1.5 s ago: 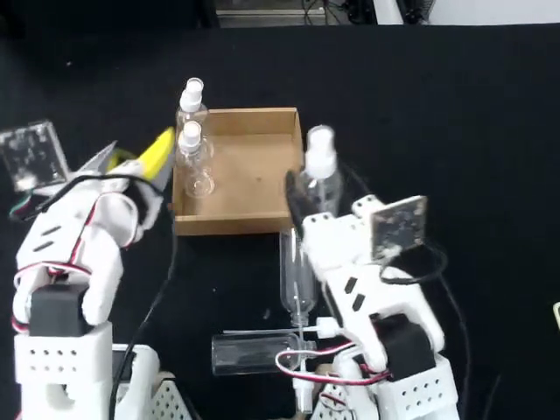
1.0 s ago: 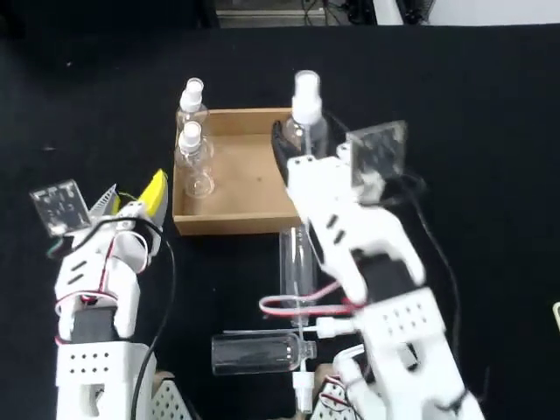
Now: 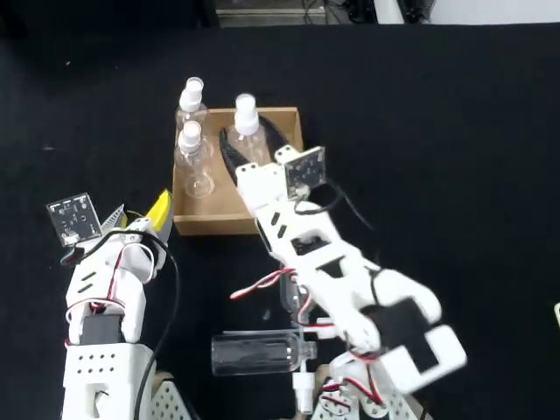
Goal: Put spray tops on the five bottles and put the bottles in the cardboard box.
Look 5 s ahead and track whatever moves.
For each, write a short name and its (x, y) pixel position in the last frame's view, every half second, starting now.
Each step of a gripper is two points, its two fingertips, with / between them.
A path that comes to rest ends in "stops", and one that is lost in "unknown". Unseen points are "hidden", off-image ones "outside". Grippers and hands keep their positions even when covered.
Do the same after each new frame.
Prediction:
clear bottle with white spray top: (248, 142) (261, 136) (273, 130) (285, 125) (290, 122) (288, 117) (287, 115) (286, 119) (286, 120) (291, 117) (291, 117)
right gripper: (223, 128)/(261, 115) (236, 120)/(274, 108) (249, 113)/(287, 102) (262, 107)/(300, 97) (268, 103)/(306, 95) (266, 97)/(305, 92) (266, 95)/(304, 92) (265, 99)/(301, 96) (265, 101)/(299, 97) (269, 101)/(307, 95) (269, 101)/(307, 95)

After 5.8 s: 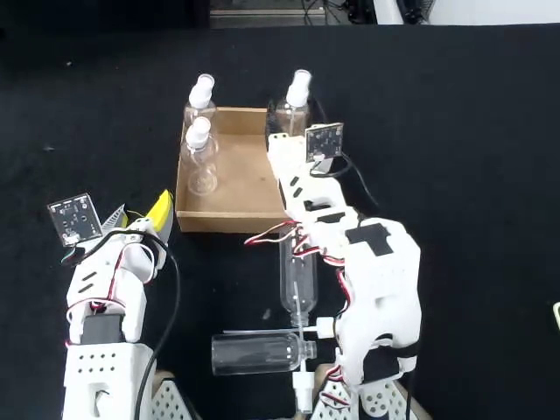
right gripper: (270, 100)/(311, 94) (268, 100)/(308, 94) (266, 100)/(304, 94) (264, 103)/(299, 95) (265, 105)/(300, 94) (268, 104)/(311, 91) (271, 103)/(322, 88) (272, 106)/(323, 91) (273, 109)/(324, 94) stops

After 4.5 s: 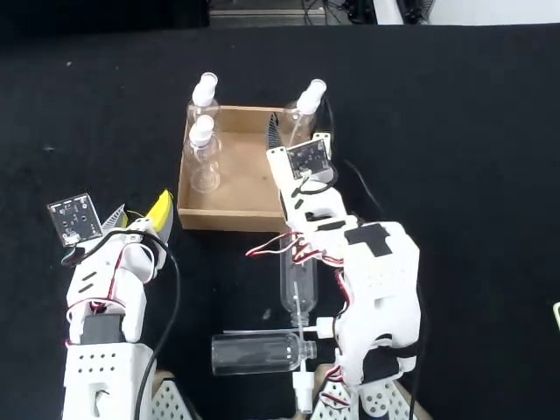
right gripper: (274, 112)/(326, 96) (272, 112)/(322, 94) (270, 113)/(319, 92) (269, 113)/(315, 89) (268, 112)/(314, 87) (267, 111)/(312, 86) (267, 113)/(313, 88) (268, 115)/(315, 92) (270, 112)/(318, 89) (270, 117)/(319, 96) (273, 118)/(325, 96)

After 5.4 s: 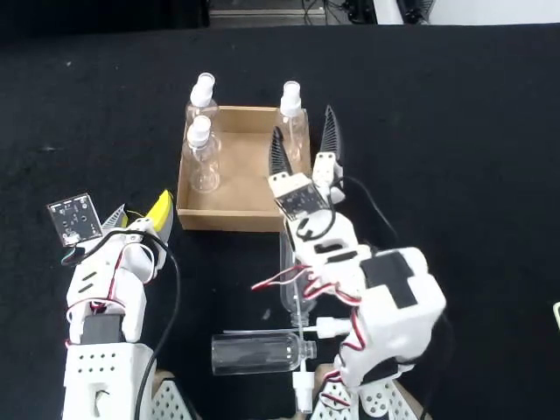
left gripper: (124, 204)/(167, 190) (124, 204)/(167, 190) (124, 204)/(167, 190) (124, 205)/(166, 191) (125, 206)/(165, 193) (125, 208)/(163, 195) (132, 203)/(169, 194) (145, 195)/(181, 191) (161, 196)/(194, 196) (158, 191)/(190, 190) (157, 195)/(187, 195)
right gripper: (277, 126)/(329, 105) (288, 134)/(332, 114) (327, 176)/(360, 159) (338, 193)/(366, 180) (329, 193)/(355, 183) (320, 193)/(345, 187) (314, 192)/(339, 188) (312, 192)/(336, 188) (309, 195)/(333, 190) (299, 207)/(323, 201) (302, 208)/(323, 206)

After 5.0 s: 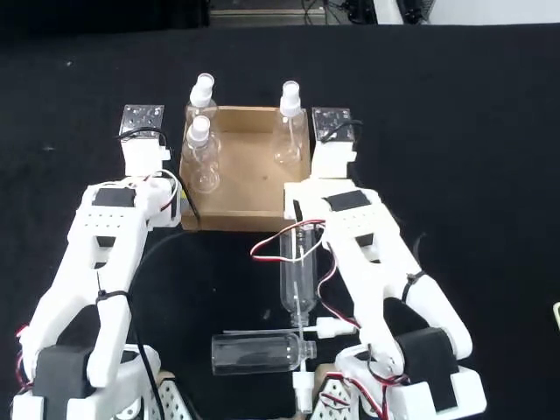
clear bottle with white spray top: (290, 125) (287, 125) (287, 127) (288, 129) (290, 131) (291, 132) (290, 132) (287, 134) stops
shallow cardboard box: (245, 169) (247, 170) (246, 171) (246, 172) (247, 173) (248, 174) (247, 176) (246, 178) stops
clear bottle with white spray top: (202, 116) (200, 119) (199, 121) (199, 123) (201, 125) (201, 126) (202, 127) (199, 129) (197, 131) stops
clear bottle with white spray top: (202, 155) (200, 157) (200, 160) (201, 162) (202, 164) (202, 164) (203, 164) (201, 168) (200, 170) stops
left gripper: (157, 195)/(187, 195) (165, 200)/(194, 201) (165, 202)/(194, 203) (166, 203)/(194, 204) (166, 204)/(195, 205) (166, 205)/(195, 206) (166, 206)/(195, 207) (165, 210)/(194, 212) stops

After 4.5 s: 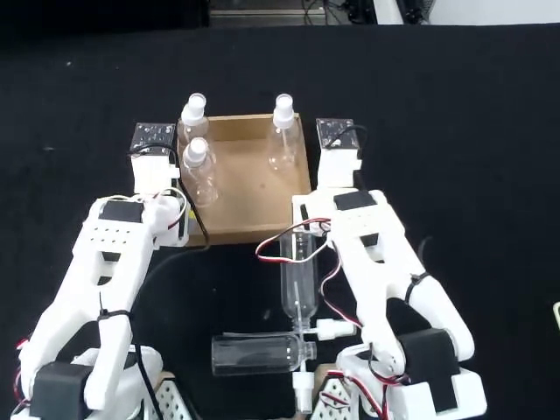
clear bottle without top: (298, 281) (298, 282) (298, 283) (298, 283) (298, 283) (298, 283) (298, 283) (298, 283) (300, 283) (321, 272) (380, 238)
clear bottle without top: (263, 354) (263, 354) (263, 354) (263, 354) (263, 354) (263, 354) (263, 354) (263, 355) (265, 355) (271, 352) (274, 349)
white spray top with tube: (308, 332) (308, 332) (308, 333) (308, 333) (308, 333) (308, 333) (308, 333) (308, 333) (309, 334) (321, 331) (335, 325)
white spray top with tube: (303, 366) (303, 366) (303, 366) (303, 366) (303, 366) (303, 366) (303, 366) (303, 366) (304, 366) (315, 366) (324, 364)
left gripper: (165, 213)/(195, 214) (165, 212)/(195, 214) (166, 211)/(196, 212) (167, 209)/(197, 210) (162, 213)/(193, 215) (156, 220)/(188, 223) (151, 225)/(183, 230) (145, 223)/(177, 228) stops
right gripper: (309, 216)/(318, 215) (309, 217)/(319, 216) (311, 216)/(327, 214) (314, 215)/(340, 210) (324, 228)/(355, 218) (337, 246)/(370, 228) (286, 269)/(323, 251) (279, 279)/(319, 261) (279, 282)/(320, 267) (302, 279)/(339, 266) (362, 239)/(398, 239)

